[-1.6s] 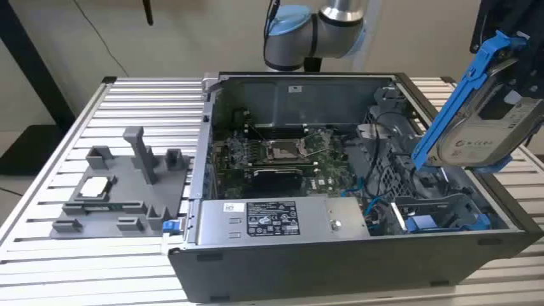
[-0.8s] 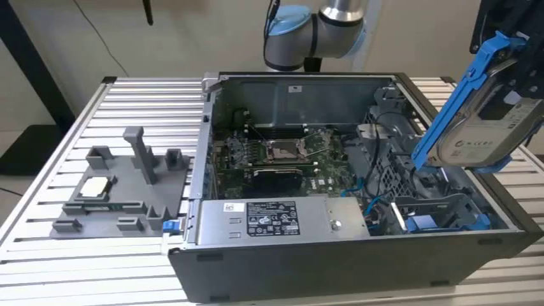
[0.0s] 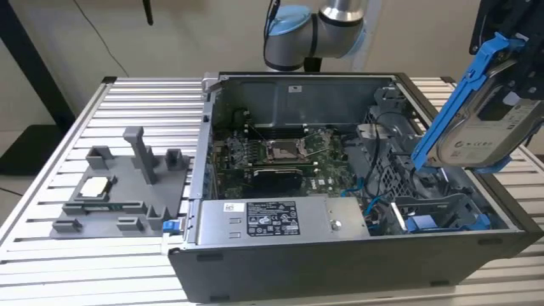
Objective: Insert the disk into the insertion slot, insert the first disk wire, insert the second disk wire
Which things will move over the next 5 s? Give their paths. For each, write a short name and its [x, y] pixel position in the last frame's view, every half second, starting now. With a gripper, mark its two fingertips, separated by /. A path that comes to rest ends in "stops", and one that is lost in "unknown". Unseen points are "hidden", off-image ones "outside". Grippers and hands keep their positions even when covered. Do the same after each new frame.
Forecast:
hard disk in blue caddy: [492, 110] [487, 117] [482, 124] [478, 130] [475, 136] [473, 139] [472, 140] [470, 142] [468, 145] [466, 148] [464, 150]
gripper: [471, 107]/[485, 120] [467, 113]/[480, 127] [463, 120]/[476, 133] [459, 126]/[472, 139] [456, 131]/[468, 145] [454, 134]/[466, 147] [454, 134]/[466, 148] [453, 137]/[464, 150] [450, 140]/[461, 154] [448, 144]/[459, 157] [447, 146]/[457, 159]

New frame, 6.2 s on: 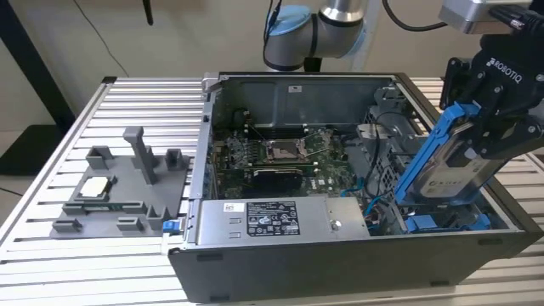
hard disk in blue caddy: [462, 155] [463, 155] [464, 156] [466, 156] [465, 158] [464, 160] [464, 162] [463, 164] [462, 166] [460, 169] [457, 174]
gripper: [444, 150]/[455, 164] [448, 153]/[459, 167] [448, 156]/[458, 169] [449, 153]/[460, 167] [450, 152]/[461, 166] [453, 158]/[464, 172] [450, 160]/[461, 174] [448, 160]/[458, 174] [447, 162]/[457, 176] [445, 165]/[455, 179] [442, 170]/[452, 184]

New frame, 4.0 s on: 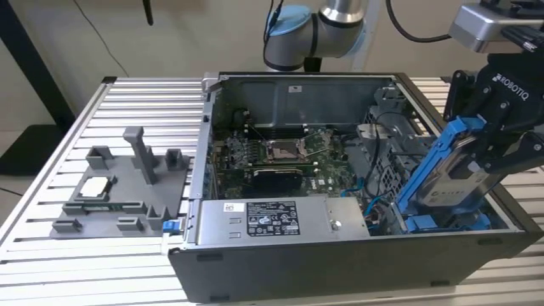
hard disk in blue caddy: [462, 166] [460, 169] [457, 174] [454, 179] [451, 183] [449, 186] [446, 192] [438, 204] [422, 226] stops
gripper: [447, 162]/[457, 176] [445, 165]/[455, 179] [442, 170]/[452, 184] [439, 174]/[448, 188] [436, 178]/[445, 192] [435, 179]/[444, 193] [435, 179]/[444, 193] [434, 176]/[447, 195] [436, 173]/[449, 192] [438, 169]/[451, 188] [435, 165]/[448, 184]

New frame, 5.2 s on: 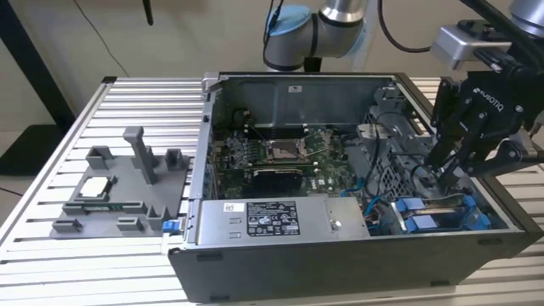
gripper: [433, 163]/[446, 181] [429, 158]/[441, 176] [427, 155]/[439, 172] [425, 152]/[436, 169] [427, 147]/[439, 164] [429, 144]/[441, 160] [431, 141]/[443, 158] [431, 141]/[443, 157] [430, 142]/[442, 158] stops

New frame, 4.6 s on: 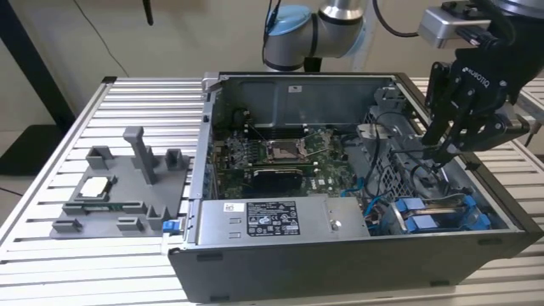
gripper: [429, 144]/[441, 160] [426, 145]/[438, 162] [426, 147]/[437, 163] [428, 150]/[435, 161] [429, 153]/[433, 158] [429, 153]/[433, 158] [429, 153]/[433, 158] [429, 154]/[433, 158] [430, 156]/[433, 161] [430, 160]/[433, 165] [430, 163]/[433, 168]

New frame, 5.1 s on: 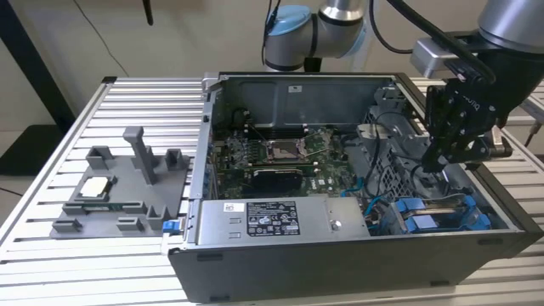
gripper: [429, 163]/[433, 168] [429, 164]/[432, 169] [429, 164]/[432, 169] [429, 165]/[433, 169] [431, 168]/[434, 173] [436, 175]/[439, 181] [443, 184]/[447, 190] [445, 187]/[449, 193] [445, 188]/[449, 193] [447, 192]/[451, 198] [448, 194]/[452, 200]

